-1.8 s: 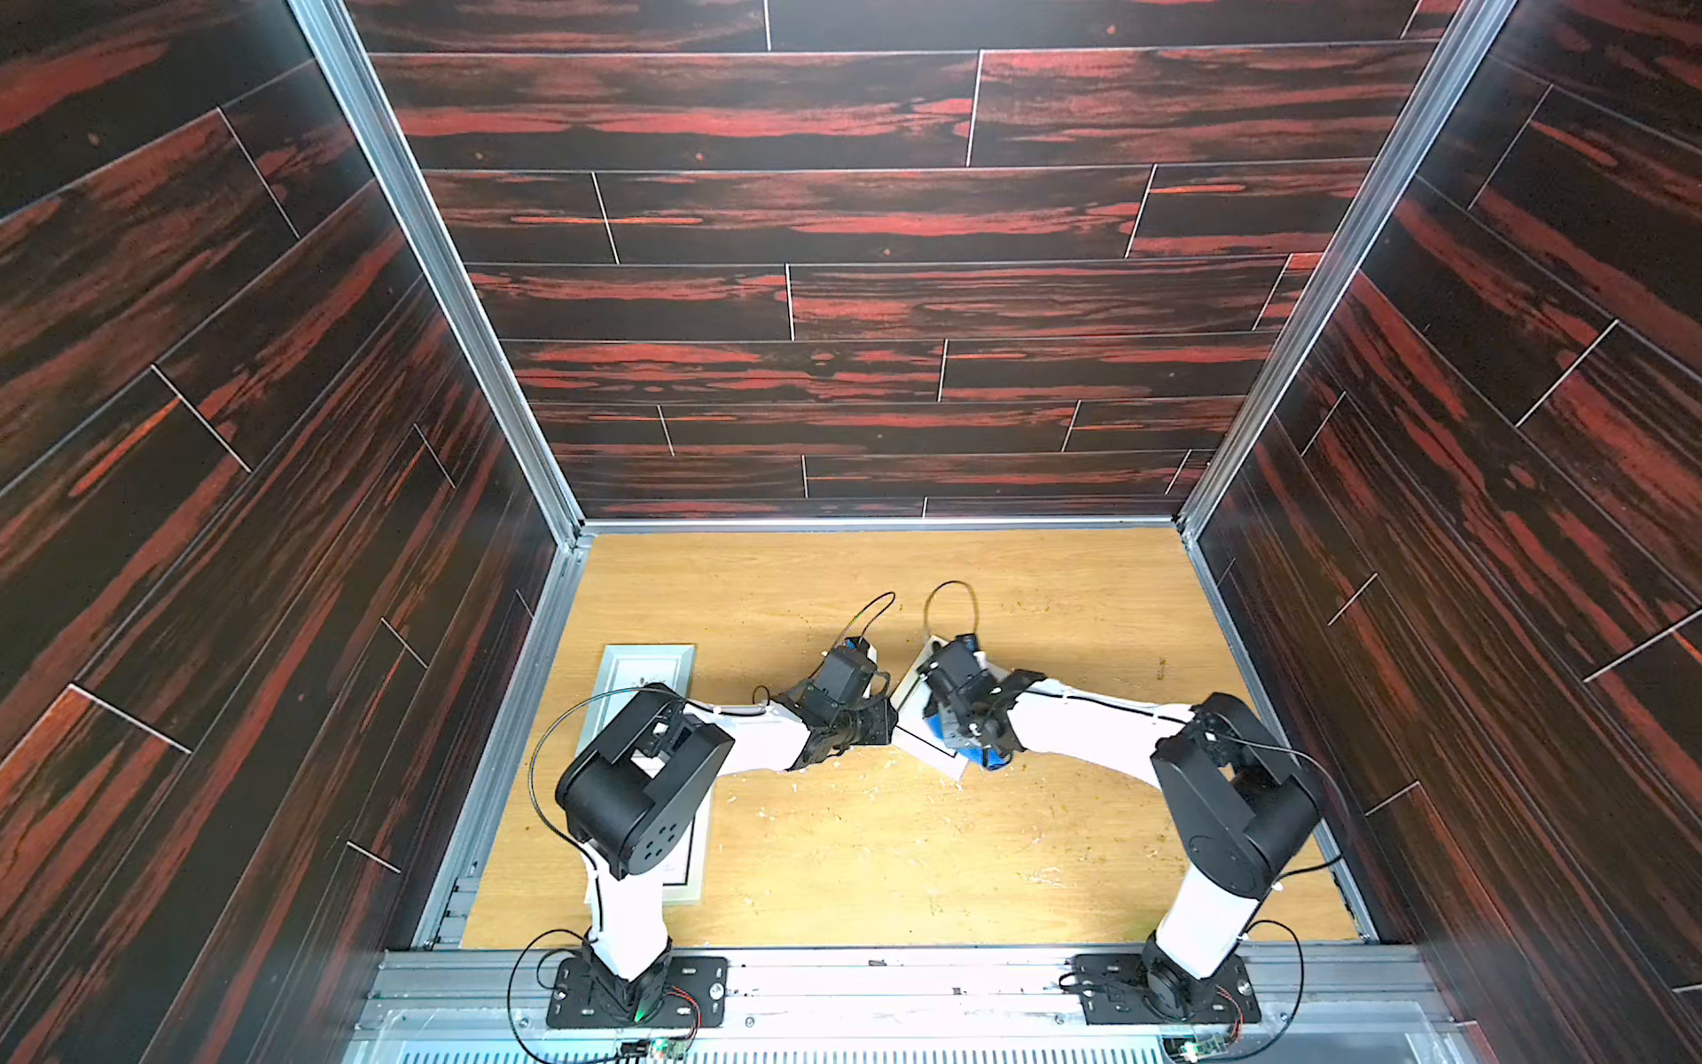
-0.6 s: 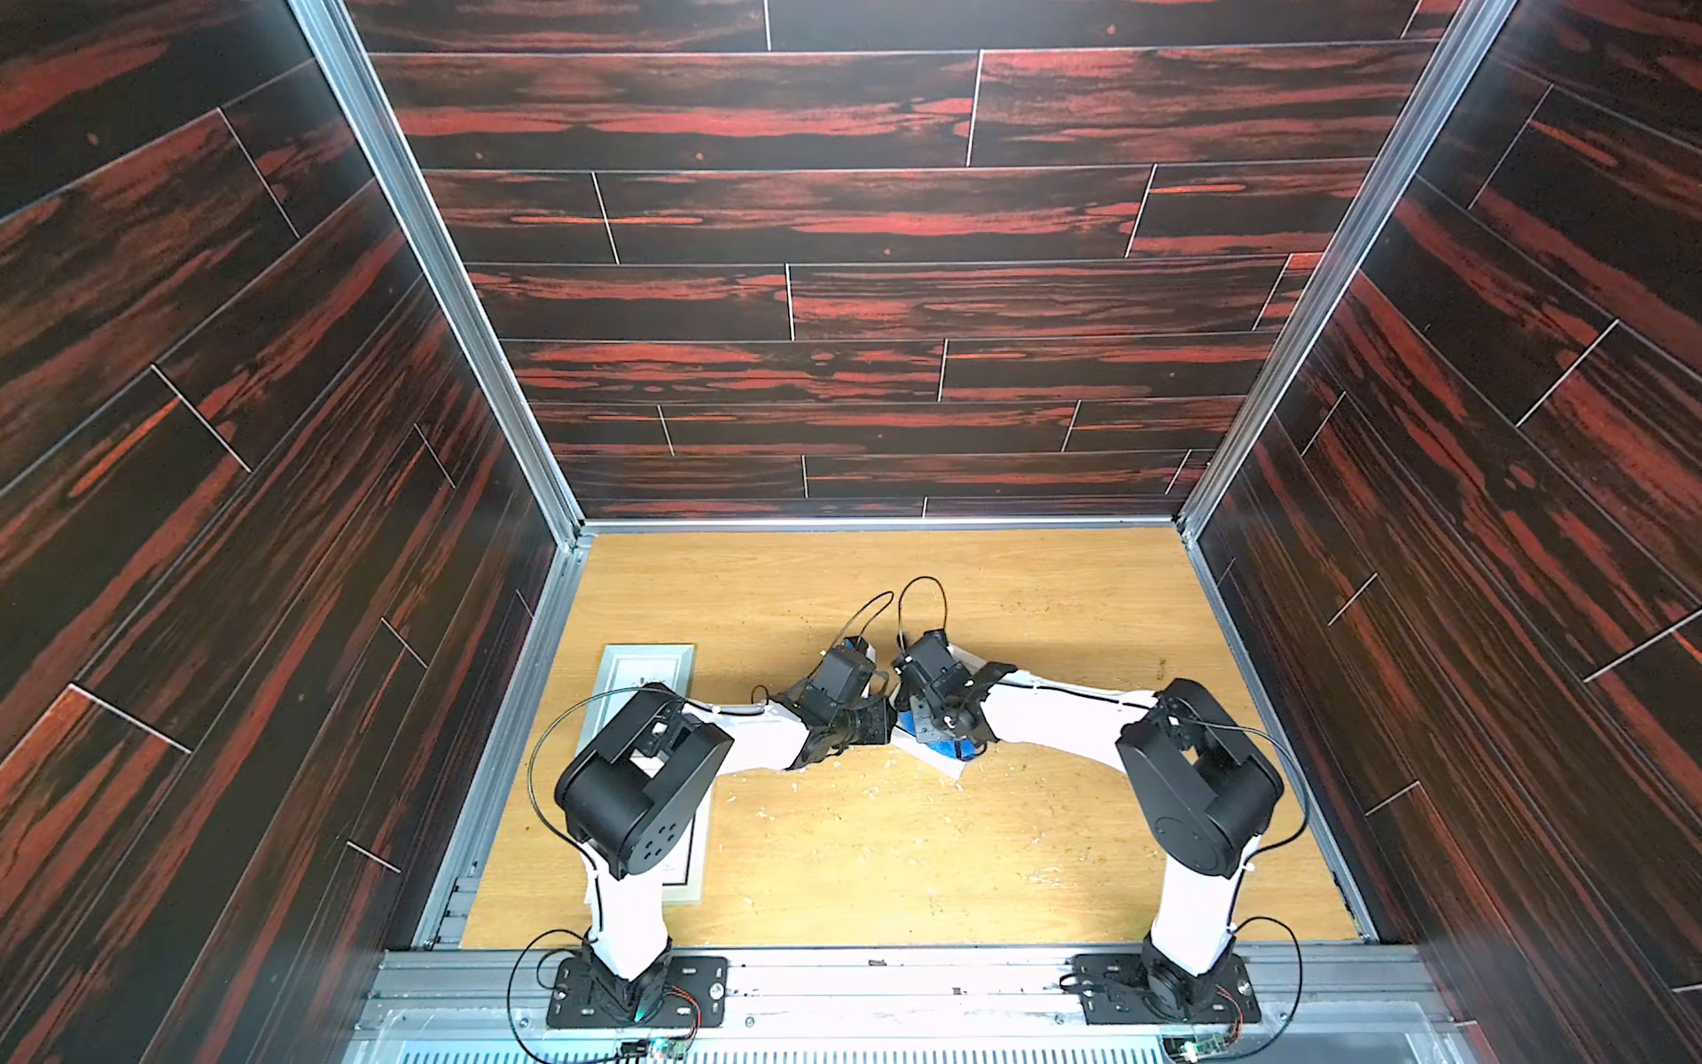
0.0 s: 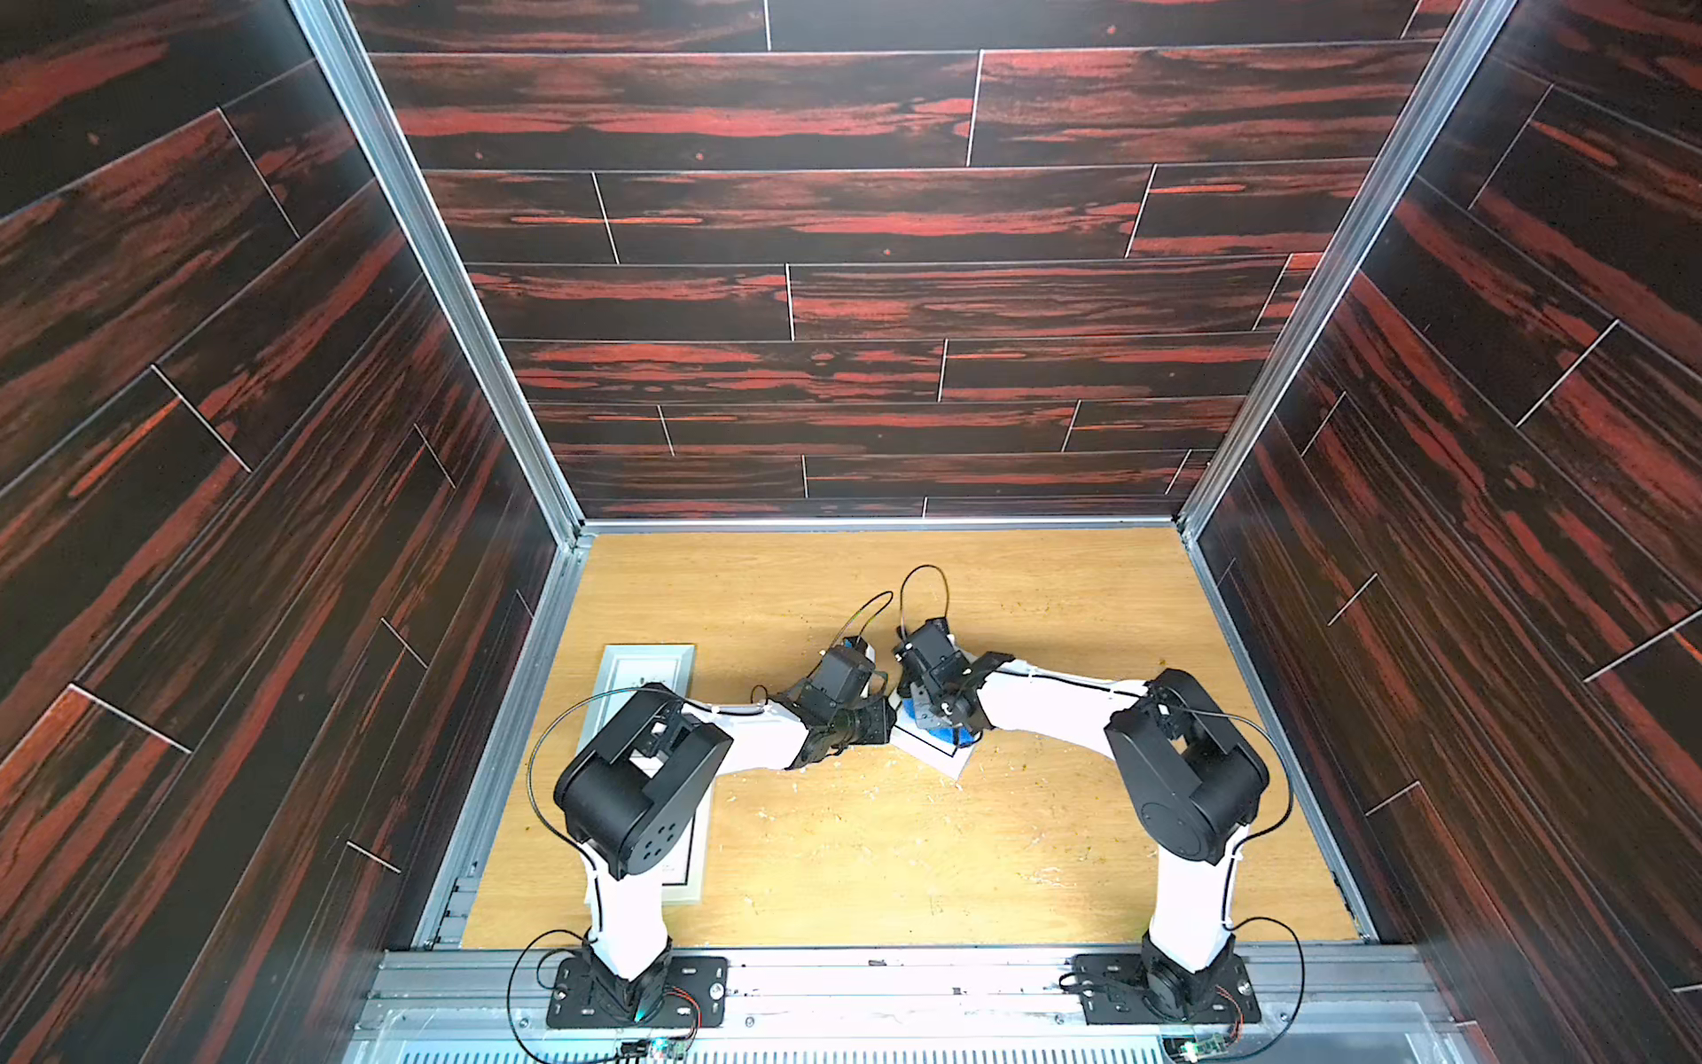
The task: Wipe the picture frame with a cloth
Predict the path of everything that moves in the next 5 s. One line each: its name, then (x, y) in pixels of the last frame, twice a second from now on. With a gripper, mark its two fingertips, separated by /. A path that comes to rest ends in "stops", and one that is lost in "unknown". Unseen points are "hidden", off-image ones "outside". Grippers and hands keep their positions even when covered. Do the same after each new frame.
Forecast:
blue cloth: (939, 716) (947, 707) (955, 698) (963, 689) (933, 716) (932, 736) (944, 735) (968, 717) (963, 693) (927, 681) (908, 679)
robot's left gripper: (874, 719)/(892, 718) (871, 719)/(889, 718) (868, 719)/(886, 718) (867, 719)/(886, 718) (868, 719)/(886, 718) (868, 719)/(887, 718) (868, 720)/(887, 719) (866, 721)/(884, 720) (846, 742)/(879, 736) (846, 706)/(884, 700) (881, 684)/(910, 680)
robot's right gripper: (943, 700)/(948, 699) (937, 657)/(942, 656) (971, 669)/(976, 669) (967, 675)/(972, 675) (966, 693)/(971, 692) (960, 706)/(964, 706) (952, 718)/(957, 717) (954, 720)/(958, 719) (967, 677)/(972, 677) (934, 693)/(938, 693) (902, 693)/(906, 693)

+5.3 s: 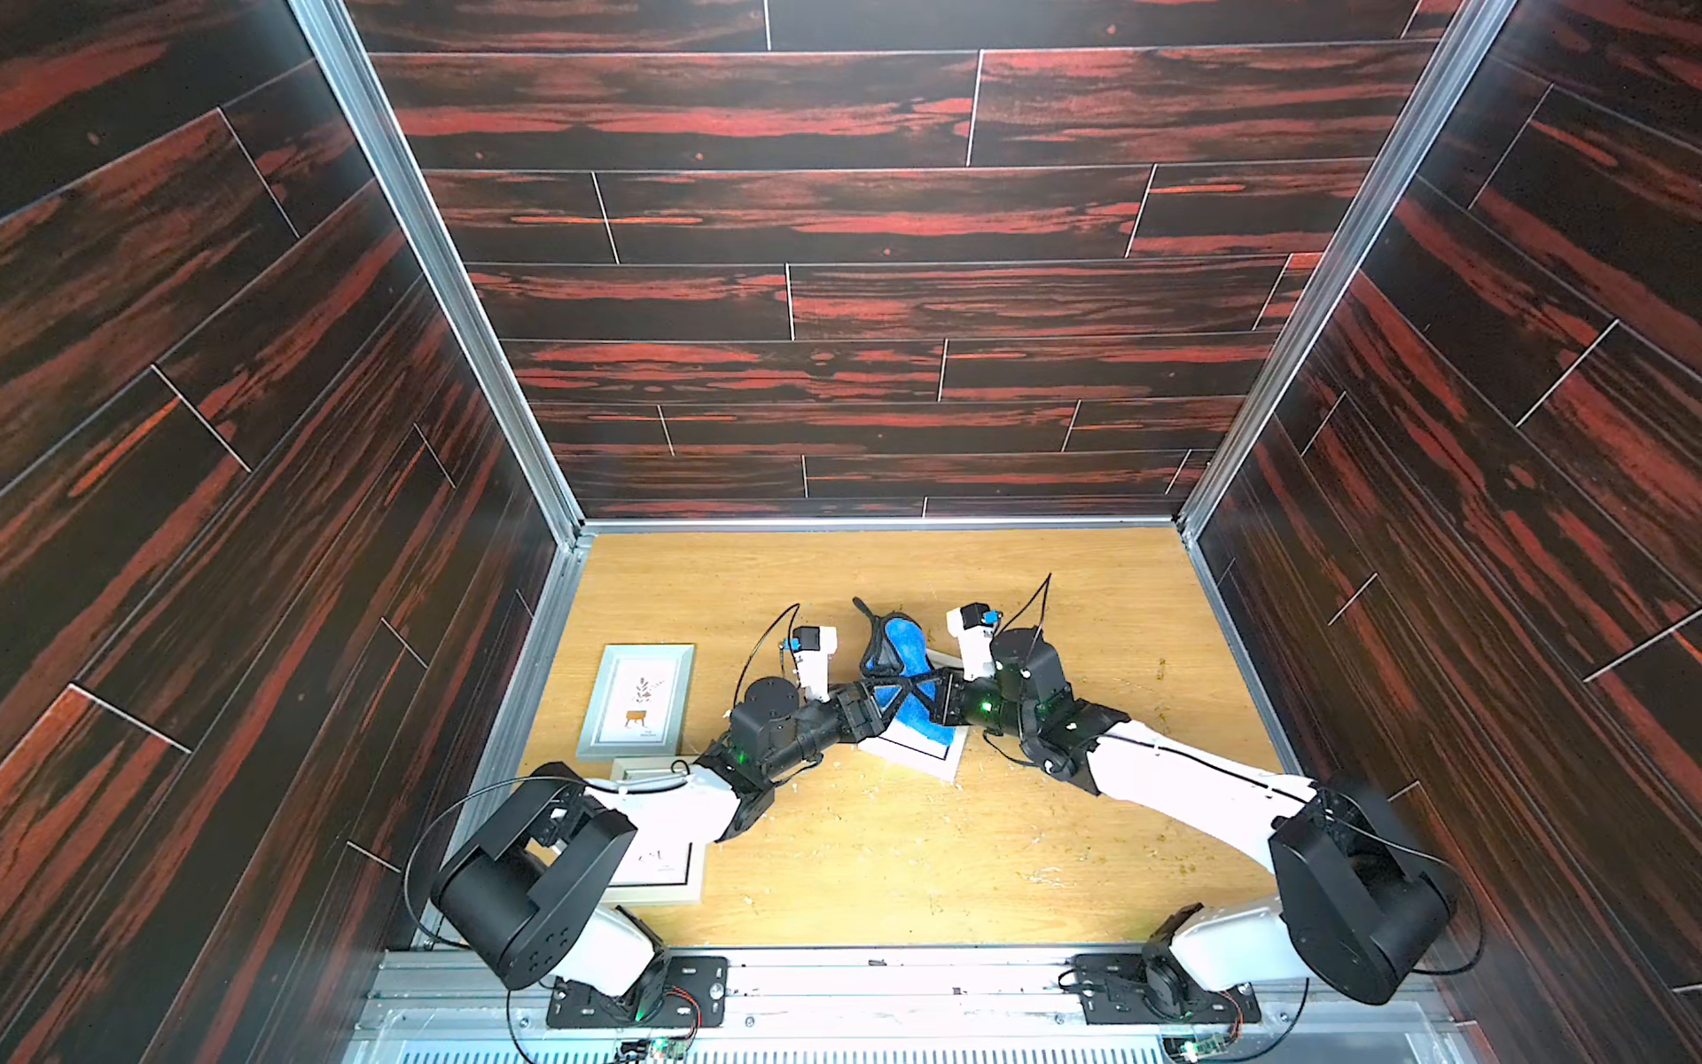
blue cloth: (904, 676) (886, 679) (860, 690) (840, 682) (843, 693) (858, 697) (853, 697) (858, 697) (872, 694) (861, 692) (854, 691)
robot's left gripper: (881, 687)/(911, 684) (885, 689)/(902, 687) (869, 682)/(873, 681) (831, 652)/(835, 651) (848, 668)/(853, 668) (884, 675)/(888, 675) (881, 680)/(886, 680) (886, 673)/(890, 673) (891, 672)/(895, 671) (886, 669)/(891, 668) (872, 669)/(876, 668)
robot's right gripper: (907, 683)/(911, 683) (894, 689)/(897, 689) (897, 693)/(921, 691) (947, 712)/(978, 715) (947, 735)/(975, 738) (935, 717)/(950, 717) (923, 719)/(938, 718) stops

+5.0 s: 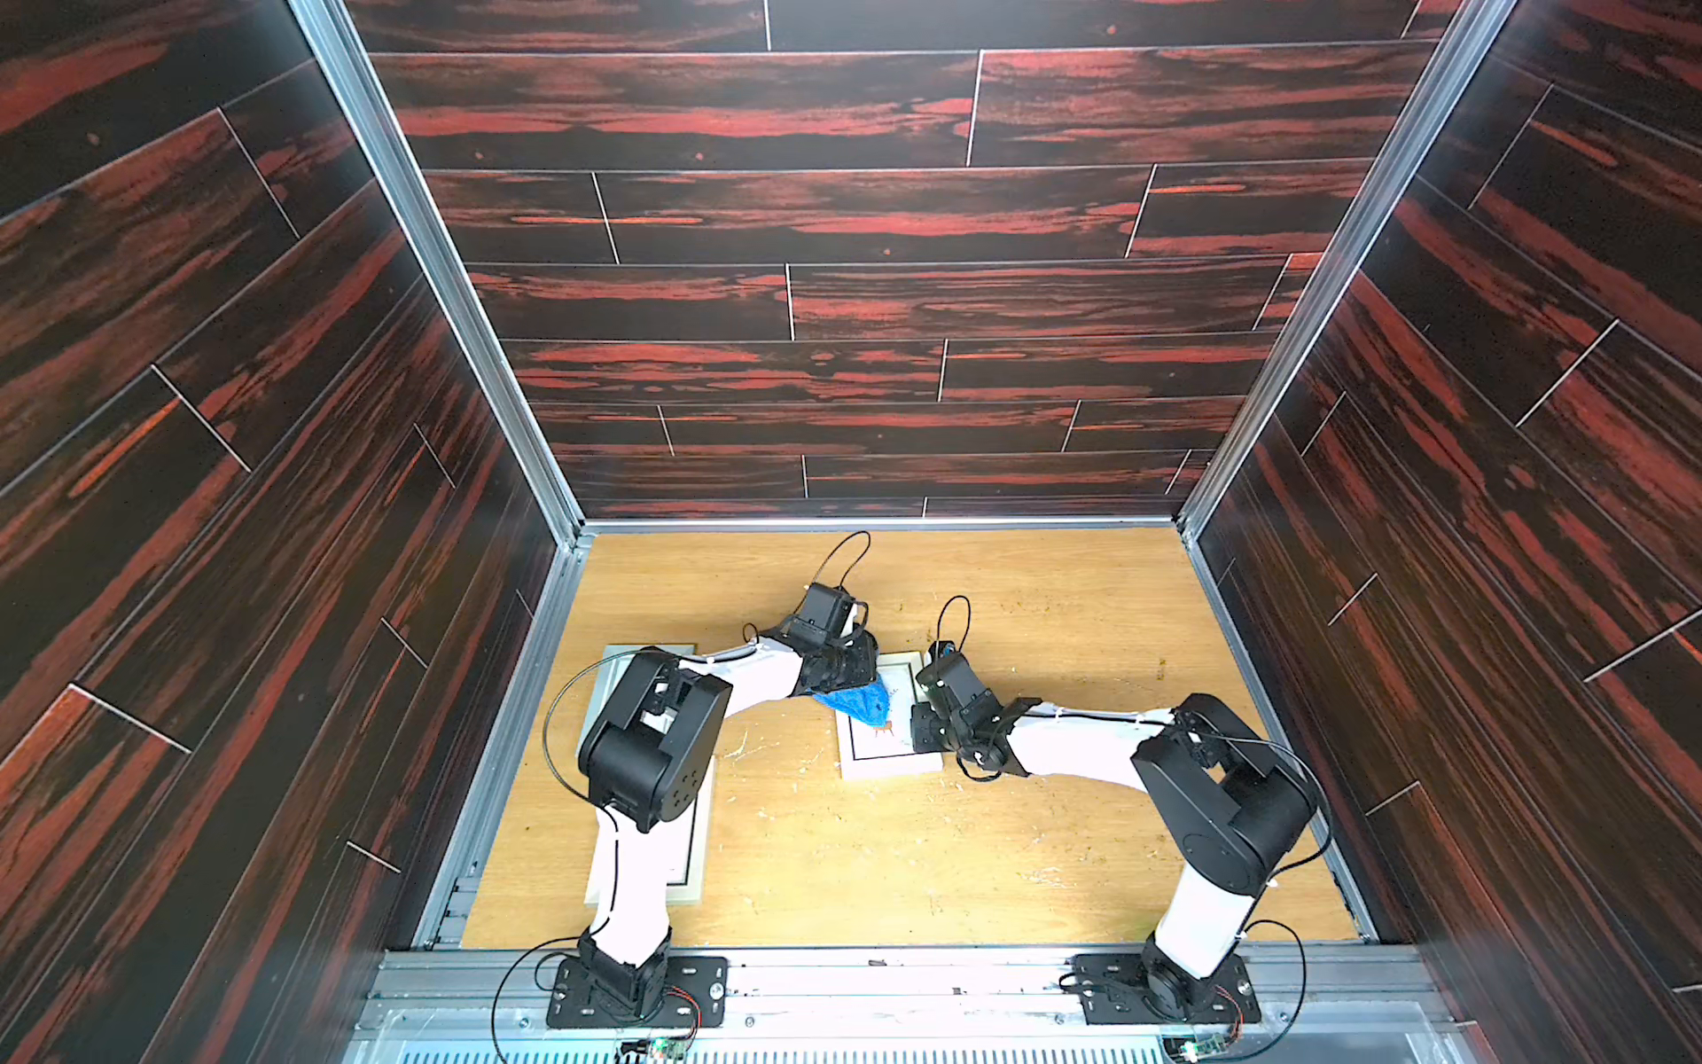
blue cloth: (854, 692) (854, 687) (862, 684) (866, 686) (856, 695) (841, 707) (827, 718) (832, 721) (848, 755) stops
robot's left gripper: (871, 669)/(875, 668) (877, 667)/(882, 667) (897, 663)/(901, 662) (894, 658)/(898, 658) (861, 698)/(866, 697) (863, 730)/(868, 730) (850, 698)/(854, 697) (856, 702)/(861, 701) (870, 738)/(874, 737) (869, 742)/(873, 741) (893, 741)/(898, 740)

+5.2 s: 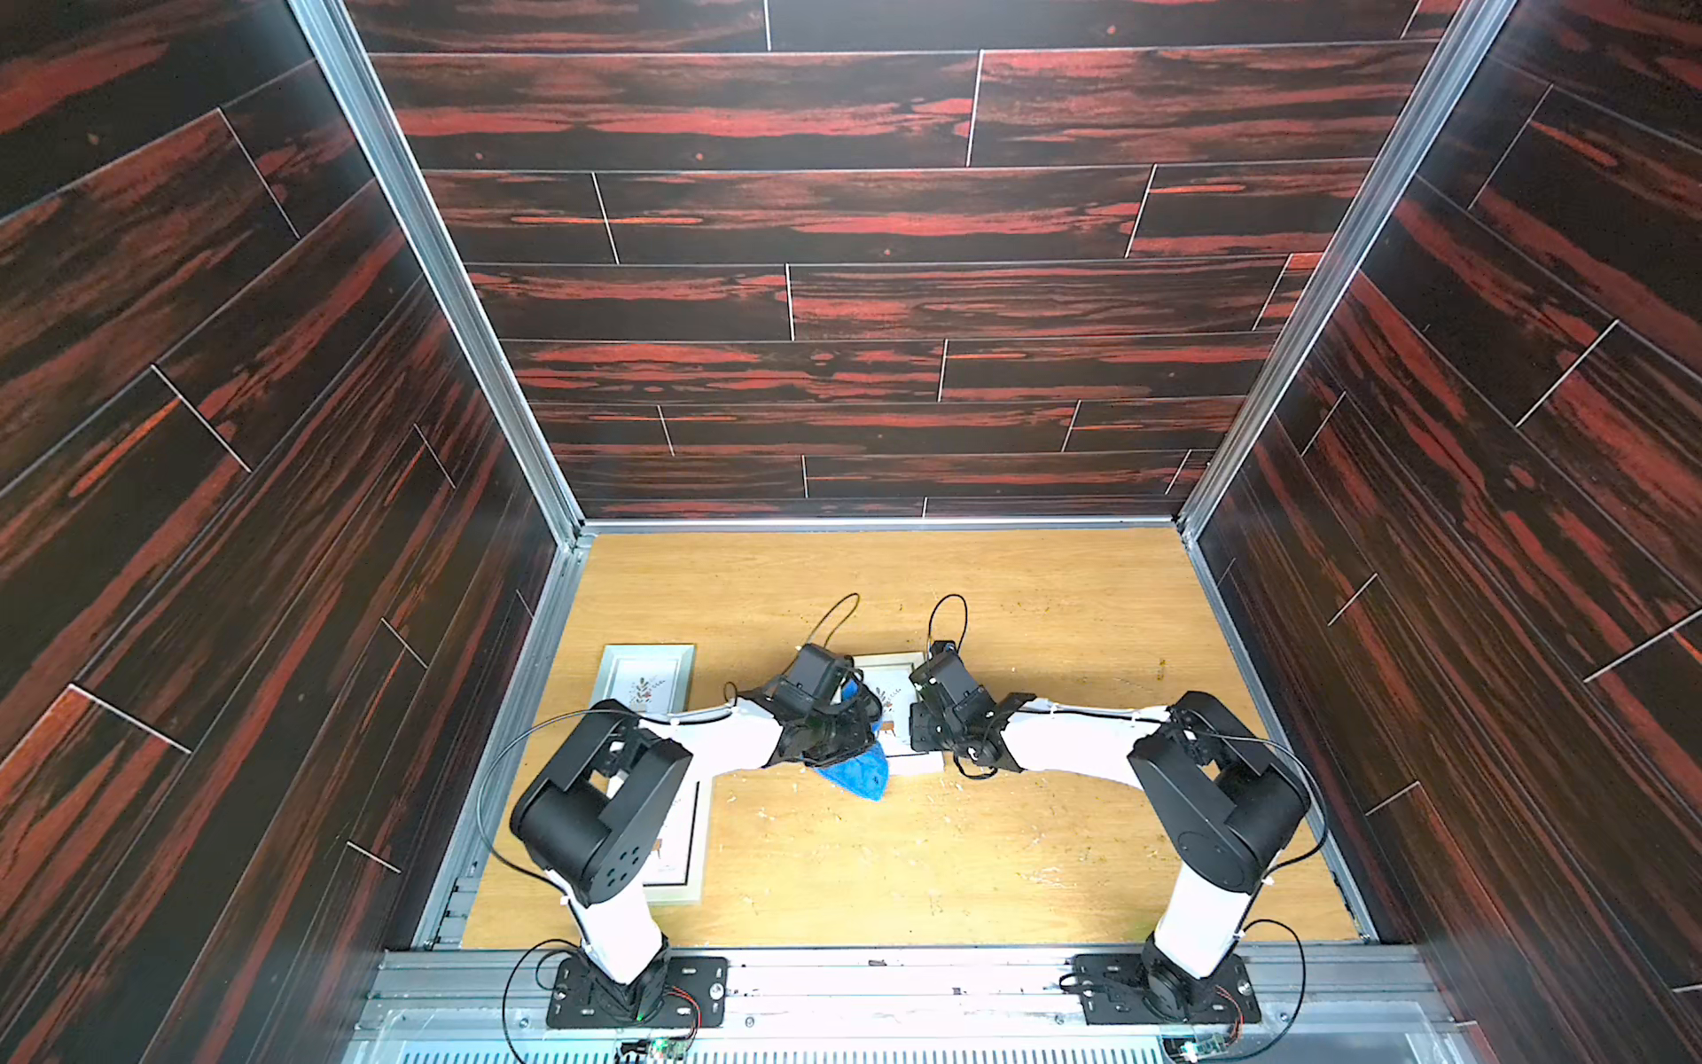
blue cloth: (851, 753) (869, 751) (888, 750) (880, 716) (891, 696) (888, 688) (880, 687) (870, 688) (861, 689) (839, 718) (841, 724)
robot's left gripper: (870, 743)/(874, 741) (885, 740)/(889, 739) (903, 739)/(907, 737) (892, 703)/(896, 701) (909, 672)/(913, 671) (887, 669)/(892, 668) (873, 664)/(877, 663) (869, 662)/(873, 661) (891, 669)/(895, 668) (869, 718)/(873, 718) (870, 743)/(874, 742)

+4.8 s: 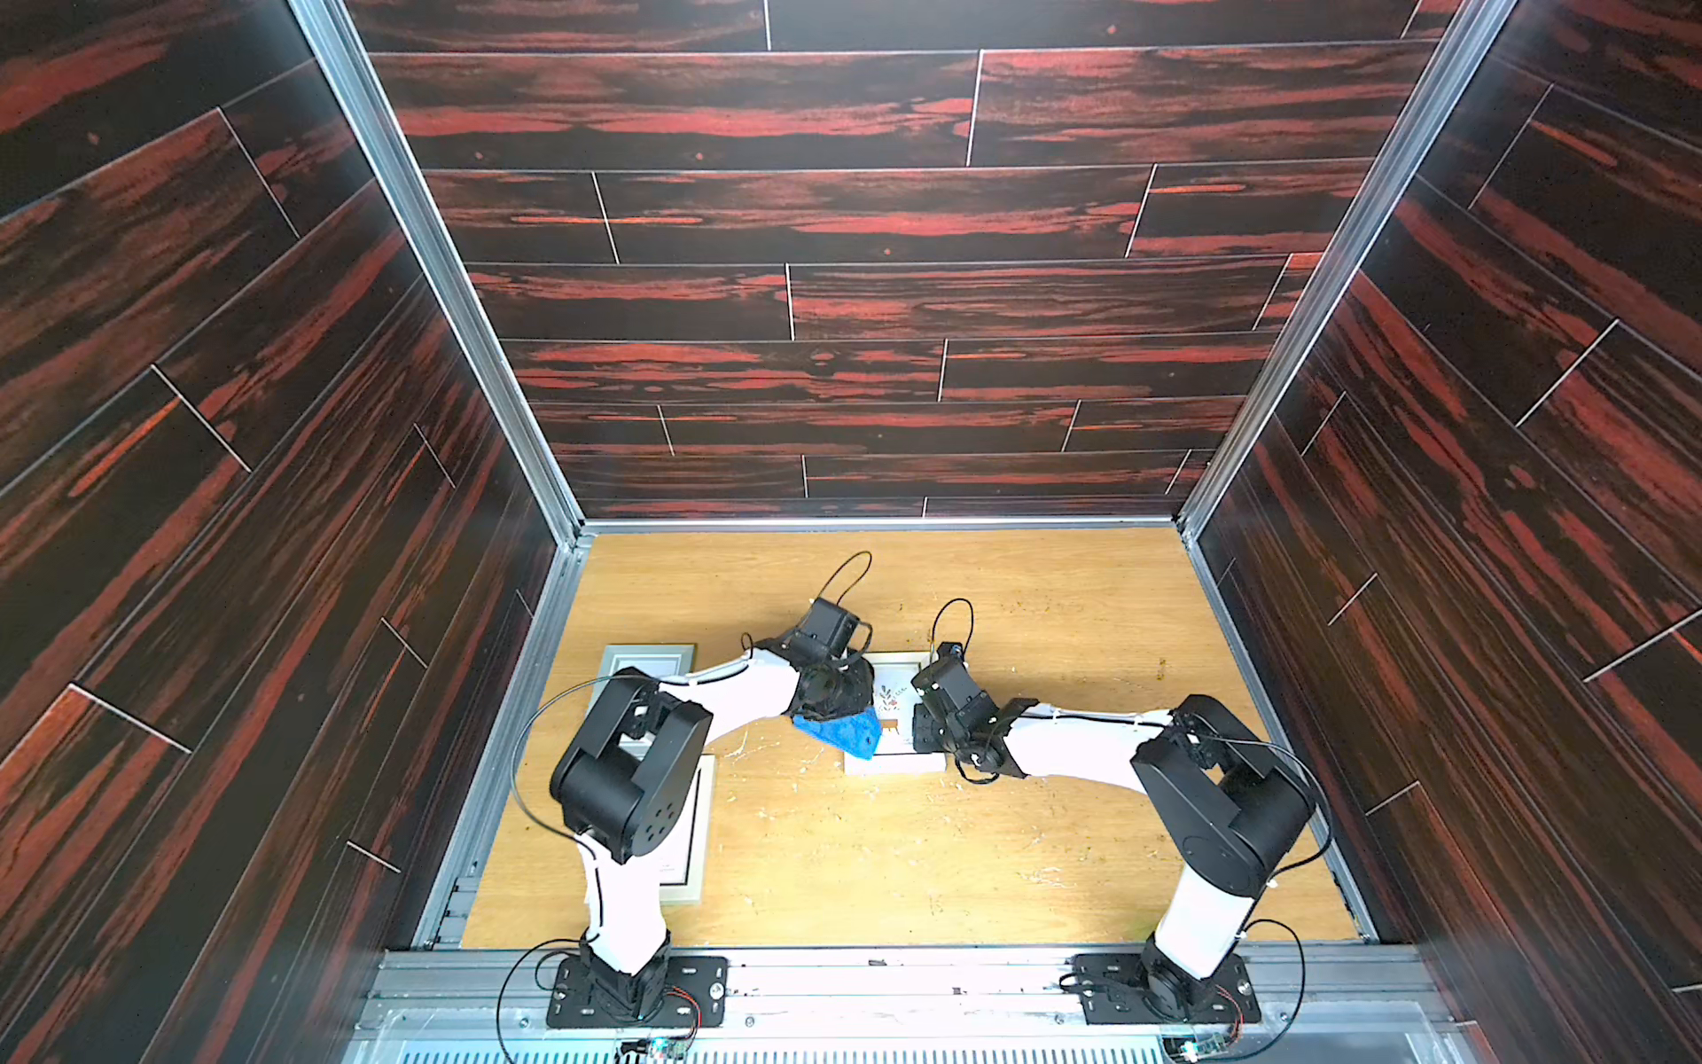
blue cloth: (840, 721) (843, 729) (845, 727) (854, 761) (870, 761) (864, 750) (884, 717) (886, 697) (886, 686) (878, 690) (877, 698)
robot's left gripper: (864, 704)/(868, 702) (866, 711)/(871, 710) (868, 717)/(872, 716) (878, 742)/(882, 740) (890, 747)/(895, 745) (878, 739)/(882, 736) (897, 693)/(901, 690) (912, 667)/(916, 665) (904, 671)/(908, 669) (885, 671)/(889, 670) (877, 679)/(881, 678)

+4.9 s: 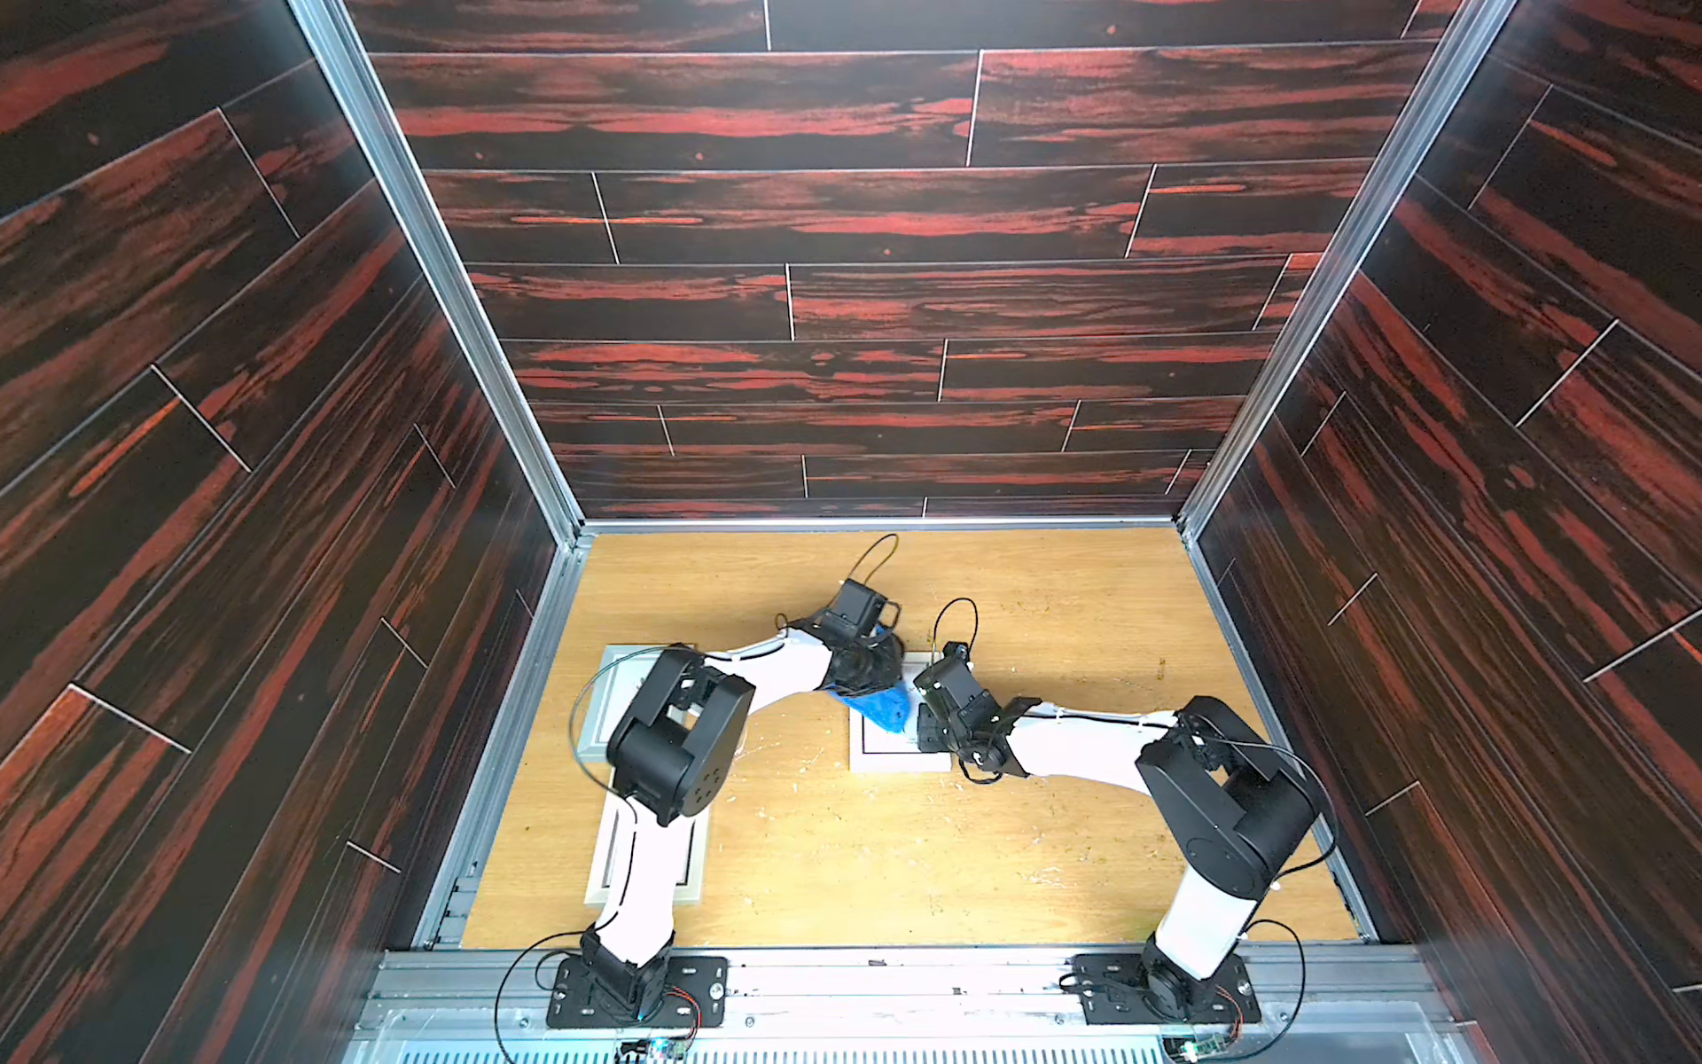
blue cloth: (880, 694) (856, 724) (858, 752) (886, 739) (889, 729) (899, 692) (897, 692) (901, 692) (872, 687) (872, 709) (856, 736)
robot's left gripper: (891, 676)/(895, 675) (877, 704)/(882, 703) (878, 732)/(882, 731) (892, 723)/(896, 721) (904, 709)/(908, 707) (908, 670)/(912, 668) (911, 672)/(915, 670) (908, 666)/(913, 665) (879, 668)/(883, 667) (873, 695)/(877, 694) (872, 701)/(876, 700)

